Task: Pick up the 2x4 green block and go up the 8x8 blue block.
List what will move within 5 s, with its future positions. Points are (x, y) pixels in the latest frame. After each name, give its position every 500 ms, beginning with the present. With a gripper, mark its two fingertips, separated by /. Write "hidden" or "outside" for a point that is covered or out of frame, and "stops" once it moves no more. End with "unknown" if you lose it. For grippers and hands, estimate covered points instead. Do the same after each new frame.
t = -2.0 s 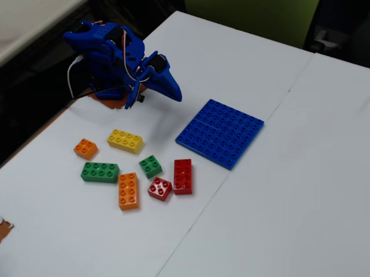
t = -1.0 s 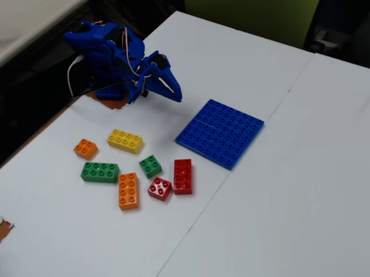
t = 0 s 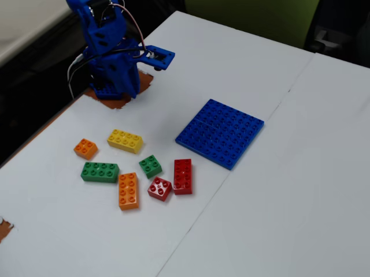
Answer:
green 2x4 block: (100, 172) (100, 172) (100, 172) (100, 172) (100, 172) (101, 171) (127, 132) (184, 98) (208, 94) (217, 102) (216, 113)
gripper: (133, 98)/(135, 95) (108, 136)/(110, 125) (92, 160)/(99, 144) (96, 178)/(103, 161) (100, 181)/(106, 162) (101, 181)/(105, 169) (119, 141)/(127, 131) (184, 101)/(195, 92) (209, 99)/(219, 90) (216, 109)/(227, 101) (210, 122)/(220, 113)

